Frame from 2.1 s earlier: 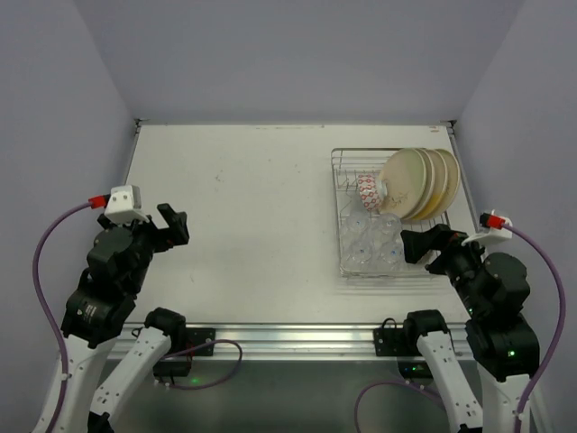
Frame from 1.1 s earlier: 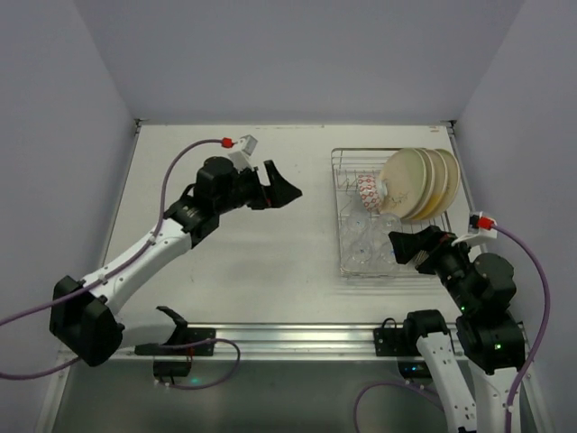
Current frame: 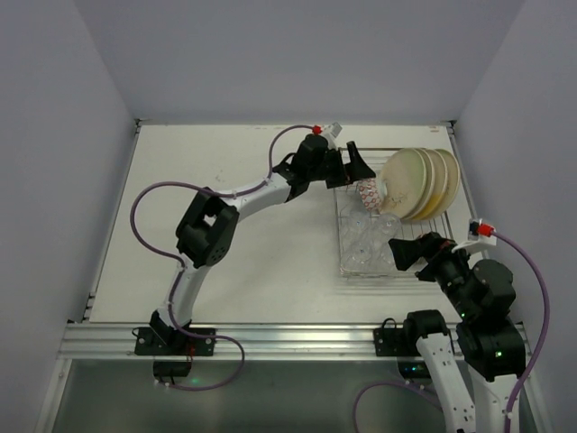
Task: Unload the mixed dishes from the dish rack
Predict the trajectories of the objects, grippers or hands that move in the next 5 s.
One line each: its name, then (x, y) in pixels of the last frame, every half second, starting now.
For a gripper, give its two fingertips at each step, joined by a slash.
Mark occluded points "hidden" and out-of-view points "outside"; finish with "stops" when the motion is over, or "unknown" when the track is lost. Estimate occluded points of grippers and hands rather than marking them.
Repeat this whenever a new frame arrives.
patterned bowl with blue interior: (371, 191) (371, 191) (372, 191) (372, 191) (374, 191) (375, 191) (376, 190) (377, 187) (382, 159) (350, 145) (304, 137)
robot's left gripper: (354, 181)/(375, 175) (362, 181)/(382, 173) (368, 191)/(386, 182) (376, 192)/(387, 183) (377, 190)/(383, 184) (377, 188)/(382, 184) (378, 188)/(380, 186) (378, 187)/(380, 185) (389, 156)/(389, 155) (378, 132)/(378, 132) (317, 137)/(318, 137)

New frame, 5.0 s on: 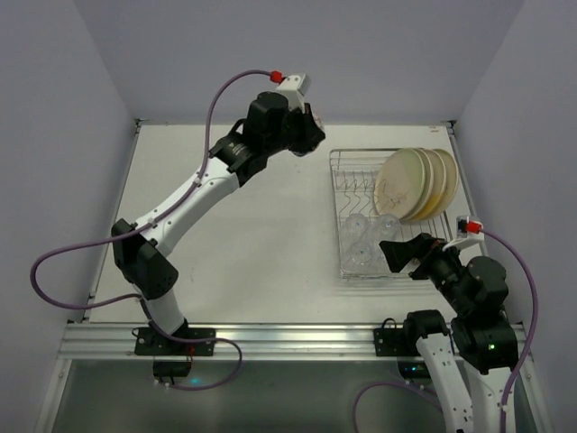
patterned bowl with blue interior: (307, 135) (261, 162) (260, 174) stops
robot's left gripper: (321, 134)/(323, 134) (279, 166)/(280, 166) (273, 181)/(275, 181) (266, 179)/(280, 183) (243, 151)/(276, 154) (188, 200)/(224, 197) (187, 222)/(221, 221) (192, 222)/(225, 223) (195, 222)/(228, 224) stops
robot's right gripper: (383, 241)/(408, 244) (383, 242)/(408, 244) (383, 243)/(408, 245) (383, 243)/(408, 245) (385, 234)/(412, 240) (419, 202)/(453, 215) (415, 172)/(436, 176) (413, 163)/(431, 164) (407, 169)/(423, 169) (394, 171)/(404, 171) (397, 171)/(401, 172)

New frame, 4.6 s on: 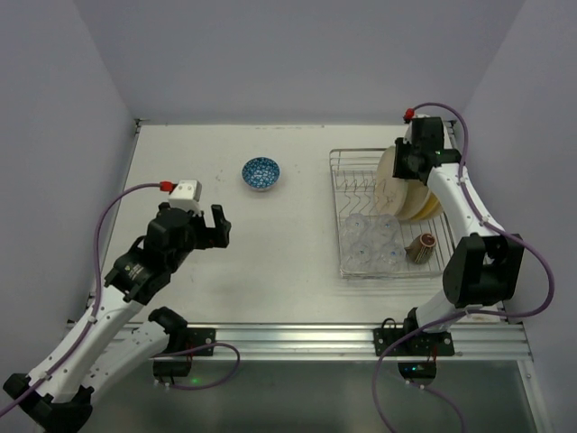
green and cream plate: (391, 181) (393, 180) (396, 180) (402, 174) (407, 166) (379, 170) (338, 183) (331, 191) (321, 195) (267, 182) (171, 152)
robot's left gripper: (196, 223)/(229, 224) (198, 224)/(231, 225) (197, 224)/(230, 225) (197, 224)/(230, 225) (197, 224)/(230, 225) (222, 208)/(250, 213) (282, 188)/(298, 197) (302, 192)/(303, 196) (299, 193)/(300, 194) (267, 182)/(269, 180) (158, 164)/(158, 160)
robot's right gripper: (395, 171)/(401, 172) (397, 171)/(401, 172) (403, 170)/(407, 170) (411, 163)/(414, 163) (420, 157)/(425, 157) (384, 153)/(387, 153) (353, 167)/(354, 167) (347, 176)/(347, 176) (343, 176)/(344, 176) (347, 163)/(361, 171) (372, 191)/(393, 188)

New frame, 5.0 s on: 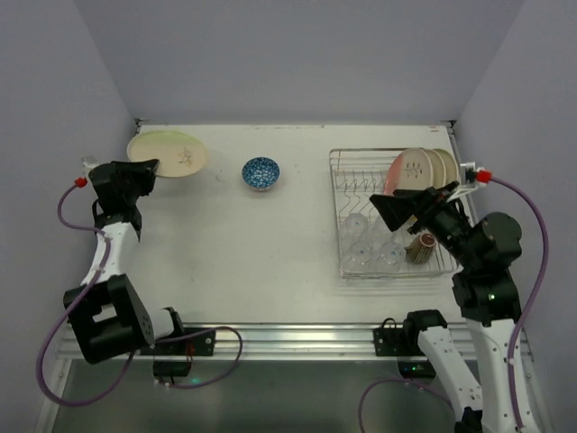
green and cream plate: (168, 153) (181, 167) (188, 172) (193, 177) stops
robot's left gripper: (157, 165)/(157, 161) (169, 174)/(170, 171) (177, 178)/(177, 175) (182, 198)/(190, 177) (175, 204)/(186, 180) (171, 199)/(185, 174) (186, 201)/(213, 192) (183, 219)/(213, 215) stops
robot's right gripper: (373, 196)/(394, 191) (368, 234)/(385, 221) (365, 242)/(382, 230) (364, 246)/(381, 233) (365, 246)/(382, 234) (384, 213)/(413, 219) (407, 179)/(442, 187) (410, 165)/(437, 168) (402, 172)/(426, 173) (404, 172)/(416, 172) (407, 174)/(410, 174)

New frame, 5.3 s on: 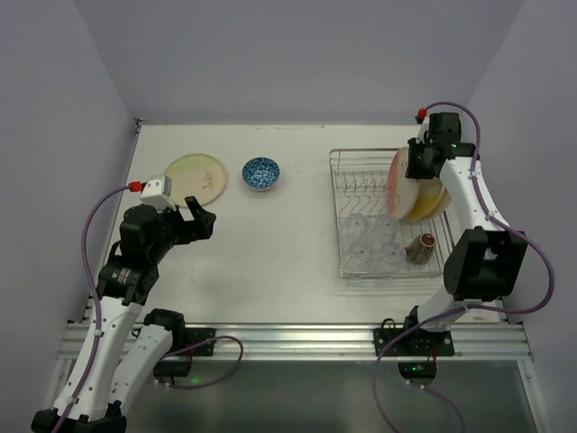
pink and cream plate: (403, 182) (409, 175) (422, 156) (354, 165) (322, 185) (318, 188) (310, 195) (255, 171) (192, 179) (183, 175) (188, 176)
robot's left gripper: (183, 220)/(213, 216) (182, 220)/(213, 216) (182, 220)/(212, 216) (233, 196)/(250, 203) (277, 196)/(280, 203) (294, 200)/(293, 202) (289, 202)/(289, 201) (242, 178)/(243, 176) (179, 185)/(179, 181) (176, 184)/(176, 181) (175, 193)/(179, 173)
robot's right gripper: (408, 174)/(411, 174) (414, 166)/(418, 166) (431, 147)/(435, 148) (374, 154)/(376, 155) (340, 175)/(340, 176) (335, 180)/(335, 181) (333, 182)/(332, 184) (340, 181)/(351, 190) (358, 214)/(370, 213) (356, 224)/(372, 223) (355, 226)/(372, 225)

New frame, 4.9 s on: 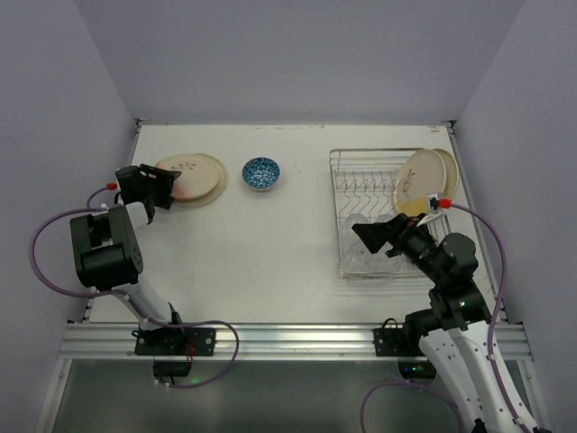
robot's left gripper: (175, 192)/(179, 174) (175, 187)/(185, 162) (176, 195)/(192, 172) (169, 198)/(189, 178) (156, 186)/(178, 164) (148, 206)/(178, 191) (161, 221)/(191, 209) (163, 217)/(193, 207) stops
robot's right gripper: (355, 225)/(372, 224) (354, 229)/(371, 228) (354, 231)/(371, 230) (355, 232)/(372, 230) (369, 214)/(393, 217) (414, 176)/(449, 186) (429, 163)/(461, 168) (424, 166)/(448, 167) (418, 172)/(430, 173) (419, 172)/(422, 173) (422, 171)/(425, 171)

